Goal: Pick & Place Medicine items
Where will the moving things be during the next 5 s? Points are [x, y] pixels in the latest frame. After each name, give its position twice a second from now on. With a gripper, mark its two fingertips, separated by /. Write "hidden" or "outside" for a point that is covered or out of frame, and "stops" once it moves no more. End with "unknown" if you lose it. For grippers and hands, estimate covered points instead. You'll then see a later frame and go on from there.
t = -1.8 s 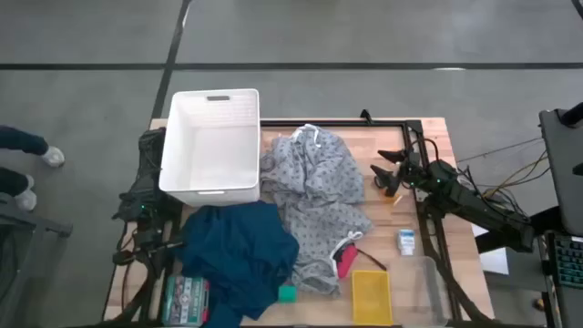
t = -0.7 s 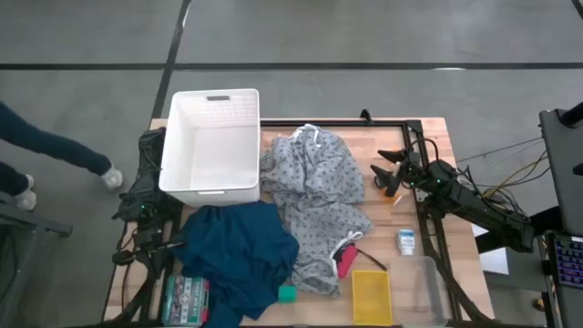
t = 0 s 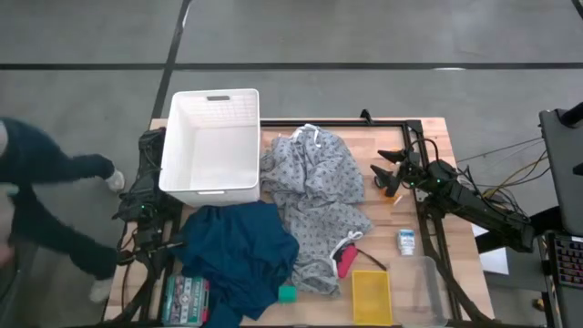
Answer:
robot's right gripper: [370, 165]/[377, 152] [370, 165]/[377, 152] [370, 165]/[377, 152] [391, 165]/[386, 151] [443, 168]/[433, 146] [445, 166]/[437, 140] [382, 157]/[379, 136] [372, 158]/[370, 137] [369, 161]/[368, 142] [362, 168]/[362, 148] [355, 170]/[354, 152]

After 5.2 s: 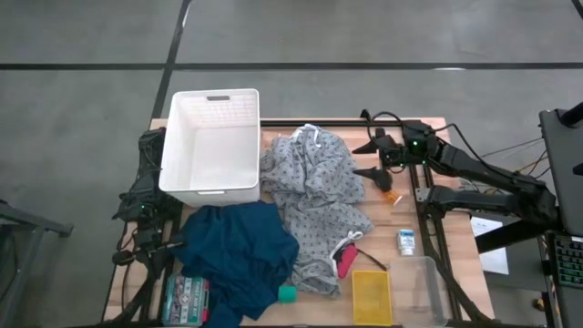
robot's right gripper: [352, 171]/[351, 153] [346, 173]/[347, 158] [352, 180]/[352, 164] [365, 181]/[366, 163] [370, 183]/[370, 165] [370, 174]/[373, 156] [371, 175]/[375, 158] [381, 174]/[382, 157] [389, 178]/[389, 161] [387, 182]/[386, 164] [383, 186]/[382, 169]

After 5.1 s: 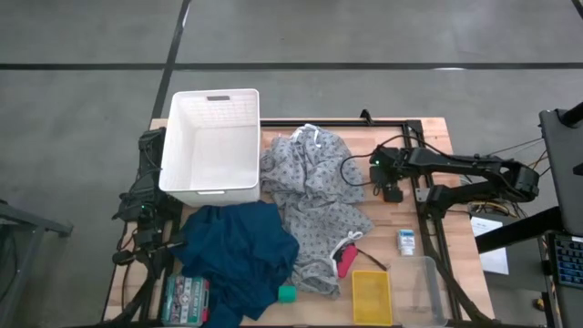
robot's right gripper: [382, 186]/[381, 170] [380, 187]/[379, 173] [378, 184]/[377, 173] [372, 175]/[374, 165] [374, 175]/[377, 165] [375, 191]/[378, 181] [373, 216]/[374, 205] [367, 236]/[366, 224] [367, 261]/[364, 249] [374, 283]/[370, 270] [376, 297]/[370, 285]

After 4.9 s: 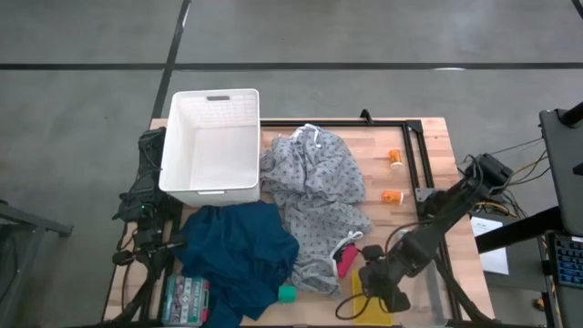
robot's right gripper: [375, 296]/[370, 283] [374, 297]/[369, 284] [374, 297]/[369, 284] [375, 300]/[367, 283] [374, 301]/[366, 282] [374, 300]/[365, 280] [362, 278]/[353, 260] [359, 269]/[346, 252] [356, 265]/[343, 250] stops

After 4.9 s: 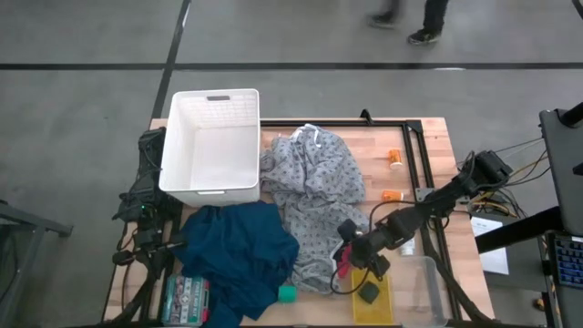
pink bandage roll: [346, 261] [346, 261] [346, 261] [347, 261] [346, 261] [354, 269] [363, 278] [371, 287] [372, 294] [373, 302] [373, 302]
robot's right gripper: [353, 263]/[341, 249] [353, 267]/[342, 253] [352, 265]/[343, 254] [351, 263]/[344, 255] [350, 263]/[344, 254] [361, 257]/[355, 246] [373, 270]/[367, 260] [379, 291]/[372, 280] [381, 304]/[374, 294] stops

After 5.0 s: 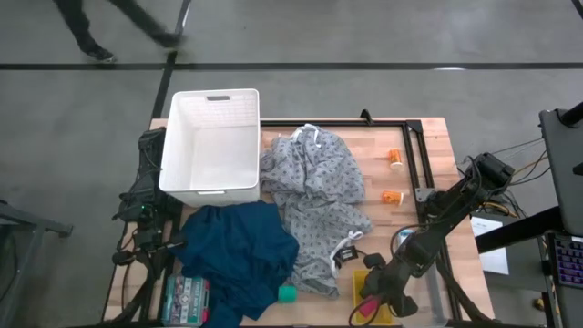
robot's right gripper: [380, 305]/[374, 294] [380, 306]/[371, 293] [378, 309]/[367, 291] [378, 307]/[366, 289] [360, 288]/[351, 269] [338, 288]/[331, 267] [308, 302]/[304, 281] [287, 310]/[285, 289] [289, 309]/[287, 289] [288, 311]/[286, 292] [287, 303]/[285, 284]

